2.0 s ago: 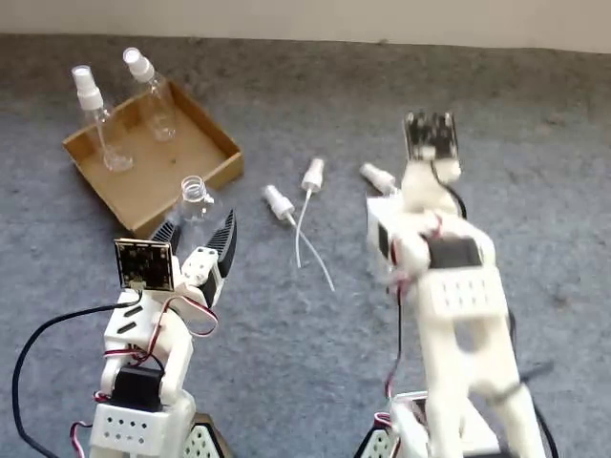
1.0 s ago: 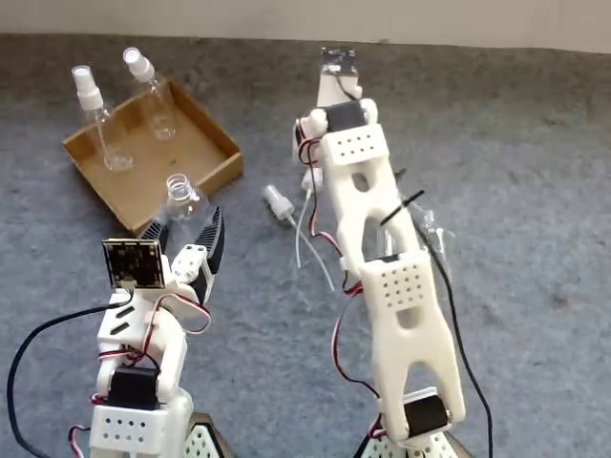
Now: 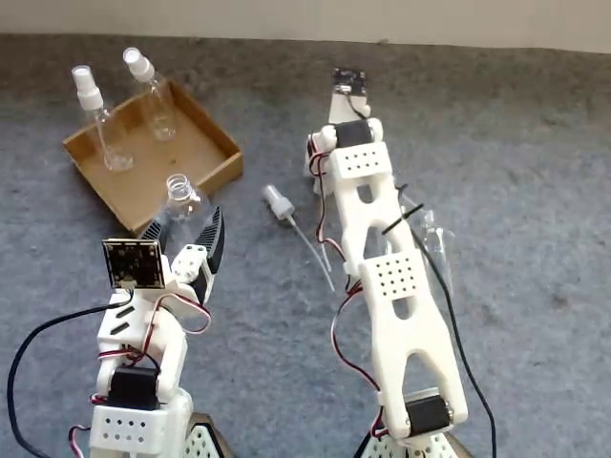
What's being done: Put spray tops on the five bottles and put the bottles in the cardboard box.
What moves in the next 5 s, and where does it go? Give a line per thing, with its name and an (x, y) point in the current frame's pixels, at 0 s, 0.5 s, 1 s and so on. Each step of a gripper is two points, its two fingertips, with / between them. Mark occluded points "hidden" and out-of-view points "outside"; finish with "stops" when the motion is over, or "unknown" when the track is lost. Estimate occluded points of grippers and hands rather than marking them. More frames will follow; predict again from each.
clear plastic bottle: (185, 213) (185, 213) (185, 213) (185, 213) (185, 213) (185, 213) (215, 220) (258, 243) (294, 272) (308, 292) (308, 292)
white spray top with tube: (324, 198) (352, 180) (413, 144) (488, 110) (534, 107) (508, 175) (486, 221) (447, 224) (411, 204) (392, 185) (383, 196)
left gripper: (161, 215)/(220, 206) (161, 215)/(220, 206) (161, 215)/(220, 206) (161, 215)/(220, 206) (161, 215)/(220, 206) (161, 215)/(220, 206) (193, 217)/(249, 219) (236, 236)/(289, 247) (270, 262)/(320, 284) (282, 280)/(331, 311) (282, 280)/(331, 311)
right gripper: (318, 179)/(337, 177) (344, 157)/(364, 155) (407, 114)/(431, 114) (485, 72)/(515, 74) (535, 52)/(575, 58) (500, 123)/(542, 126) (473, 173)/(509, 176) (427, 173)/(462, 174) (390, 155)/(424, 153) (379, 142)/(413, 139) (373, 157)/(405, 156)

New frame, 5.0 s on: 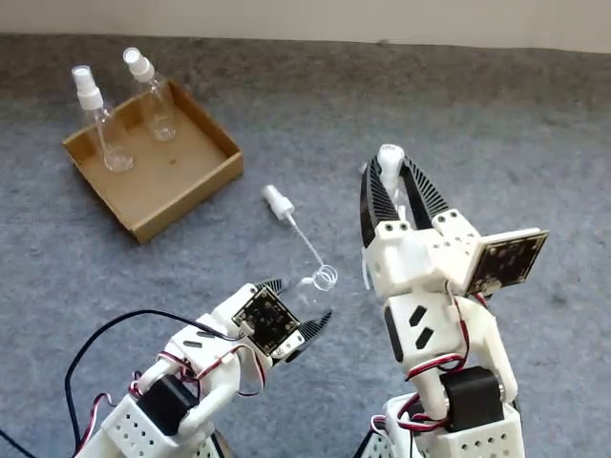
clear plastic bottle: (308, 292) (308, 292) (308, 292) (302, 293) (293, 285) (293, 284) (293, 282) (293, 280) (291, 272) (290, 266) (289, 265)
white spray top with tube: (383, 196) (379, 207) (378, 204) (370, 203) (386, 191) (378, 195) (371, 199) (364, 203) (357, 206) (346, 210) (333, 216)
left gripper: (282, 280)/(331, 311) (282, 280)/(331, 311) (282, 280)/(331, 311) (272, 282)/(320, 311) (264, 277)/(312, 303) (265, 274)/(313, 301) (266, 272)/(314, 298) (267, 269)/(316, 295) (269, 256)/(323, 281) (270, 247)/(327, 272) (269, 246)/(325, 271)
right gripper: (373, 157)/(405, 156) (371, 173)/(401, 174) (372, 177)/(404, 177) (375, 175)/(403, 180) (394, 168)/(423, 173) (389, 169)/(417, 175) (384, 169)/(411, 177) (379, 170)/(405, 180) (374, 174)/(399, 183) (360, 181)/(385, 188) (341, 191)/(367, 194)

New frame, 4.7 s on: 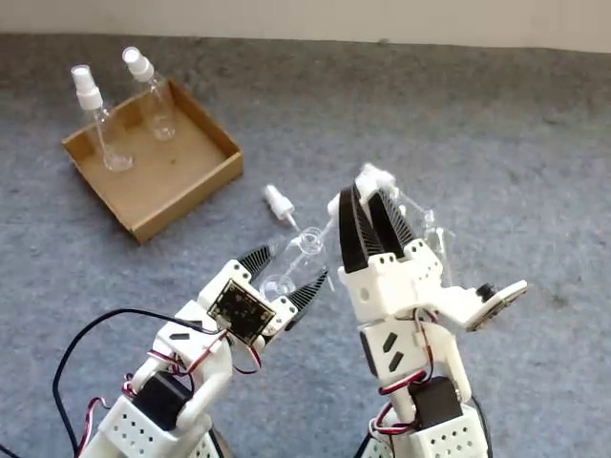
clear plastic bottle: (290, 265) (289, 265) (287, 265) (285, 265) (283, 267) (279, 265) (273, 260) (266, 253) (248, 242) (237, 238) (237, 238)
white spray top with tube: (342, 212) (328, 219) (314, 226) (300, 234) (300, 240) (298, 242) (288, 232) (276, 221) (257, 209) (244, 202) (244, 202)
left gripper: (270, 246)/(327, 271) (269, 246)/(324, 271) (268, 246)/(322, 272) (266, 245)/(320, 272) (264, 242)/(317, 272) (262, 241)/(314, 271) (254, 236)/(306, 265) (244, 230)/(298, 256) (226, 224)/(285, 235) (213, 221)/(274, 227) (213, 221)/(275, 227)
right gripper: (352, 185)/(378, 190) (334, 195)/(360, 198) (315, 205)/(342, 205) (297, 216)/(324, 213) (299, 223)/(328, 221) (300, 227)/(331, 223) (301, 229)/(335, 218) (303, 230)/(337, 216) (304, 229)/(332, 216) (303, 221)/(310, 217) (298, 209)/(306, 204)

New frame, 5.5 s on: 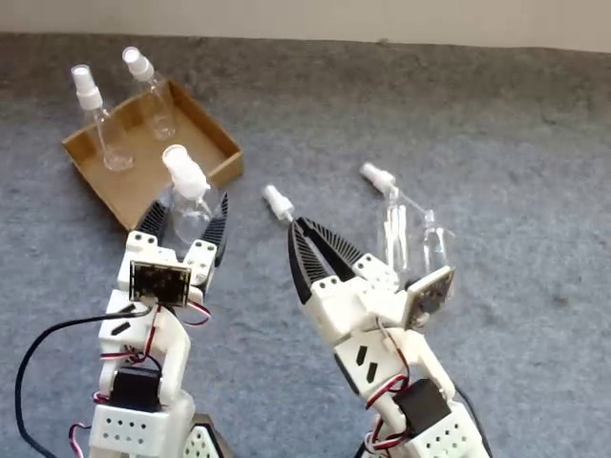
clear plastic bottle: (193, 211) (198, 208) (221, 210) (243, 210) (262, 212) (262, 218) (262, 224) (261, 230) (253, 237) (251, 238) (277, 232)
white spray top with tube: (191, 180) (195, 181) (219, 186) (232, 193) (245, 199) (248, 200) (251, 202) (253, 204) (240, 215) (234, 219) (256, 219)
left gripper: (159, 200)/(226, 193) (163, 197)/(231, 188) (187, 198)/(257, 196) (210, 205)/(280, 203) (229, 211)/(301, 209) (232, 215)/(300, 216) (234, 220)/(300, 222) (233, 226)/(298, 229) (223, 231)/(289, 235) (218, 231)/(286, 234) (243, 227)/(311, 231)
right gripper: (293, 222)/(302, 219) (289, 229)/(296, 225) (267, 254)/(273, 249) (256, 267)/(263, 261) (247, 279)/(253, 272) (248, 282)/(255, 276) (250, 285)/(256, 279) (254, 285)/(260, 280) (258, 284)/(265, 279) (260, 285)/(267, 280) (263, 281)/(269, 275)

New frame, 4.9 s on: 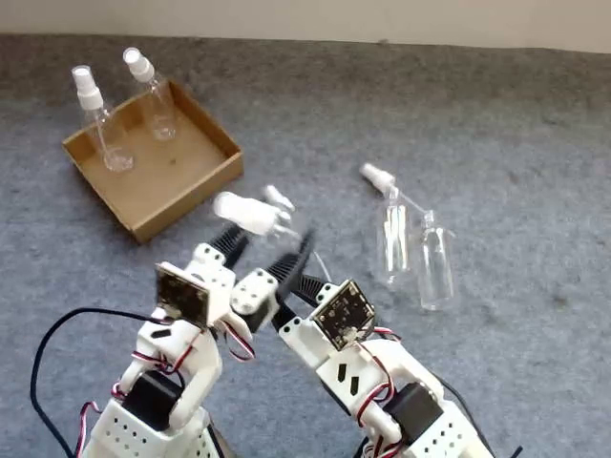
clear plastic bottle: (277, 231) (280, 240) (282, 248) (265, 232) (180, 194) (163, 175) (169, 147) (179, 121) (184, 109) (182, 116) (183, 122)
white spray top with tube: (257, 218) (252, 231) (247, 245) (227, 231) (143, 208) (138, 187) (153, 139) (169, 106) (175, 92) (173, 92) (176, 97)
left gripper: (243, 225)/(311, 230) (244, 236)/(311, 239) (246, 246)/(311, 248) (224, 232)/(287, 227) (141, 201)/(206, 186) (127, 182)/(190, 167) (138, 152)/(196, 140) (152, 124)/(204, 115) (160, 111)/(210, 105) (158, 117)/(207, 113) (159, 125)/(208, 121)

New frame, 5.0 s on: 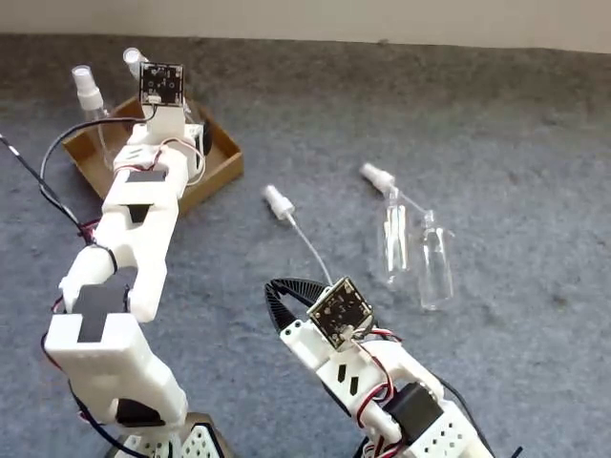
clear plastic bottle: (183, 122) (185, 125) (185, 124) (184, 123) (187, 126) (189, 130) (191, 132) stops
white spray top with tube: (176, 97) (178, 100) (178, 99) (177, 98) (180, 100) (183, 102) (186, 103) stops
left gripper: (159, 125)/(208, 121) (161, 128)/(209, 125) (161, 126)/(209, 122) (159, 123)/(208, 118) (163, 123)/(210, 118) (162, 123)/(211, 118) (161, 123)/(213, 120) (163, 125)/(220, 126) (159, 117)/(219, 118) (157, 118)/(219, 122) (154, 112)/(216, 117)

